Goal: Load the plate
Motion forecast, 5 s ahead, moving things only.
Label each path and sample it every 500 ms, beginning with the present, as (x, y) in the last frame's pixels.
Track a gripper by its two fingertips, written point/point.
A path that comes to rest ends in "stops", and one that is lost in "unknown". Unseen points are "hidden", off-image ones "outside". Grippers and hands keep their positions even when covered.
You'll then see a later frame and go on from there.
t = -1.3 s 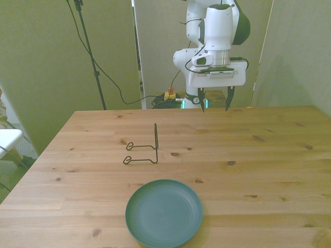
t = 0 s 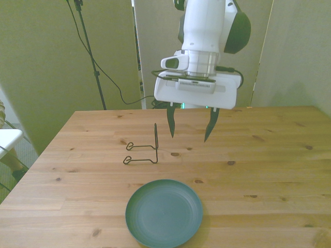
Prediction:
teal plate: (164, 214) (164, 214) (164, 214) (164, 214) (164, 214) (164, 214) (164, 214) (158, 214) (152, 208) (153, 197) (147, 204)
robot gripper: (173, 137)/(204, 142) (172, 164)/(205, 172) (171, 192)/(204, 200) (171, 194)/(204, 203) (171, 196)/(203, 206) (171, 198)/(202, 209) (172, 196)/(201, 205) (178, 198)/(194, 203) (185, 205)/(188, 206) (184, 207)/(187, 207) (180, 205)/(183, 205)

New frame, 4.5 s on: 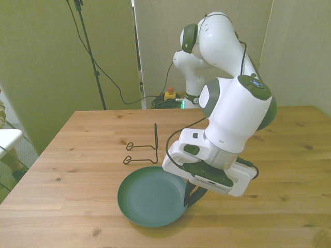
teal plate: (153, 197) (147, 204) (161, 169) (172, 139) (172, 116) (165, 103) (157, 98) (146, 100) (146, 110) (147, 120) (148, 127)
robot gripper: (184, 207)/(187, 207) (180, 205)/(183, 205) (191, 159)/(194, 158) (199, 119)/(202, 118) (195, 93)/(198, 92) (186, 80)/(189, 79) (175, 74)/(178, 73) (161, 74)/(164, 73) (158, 84)/(161, 83) (159, 93)/(162, 92) (158, 102)/(161, 101)

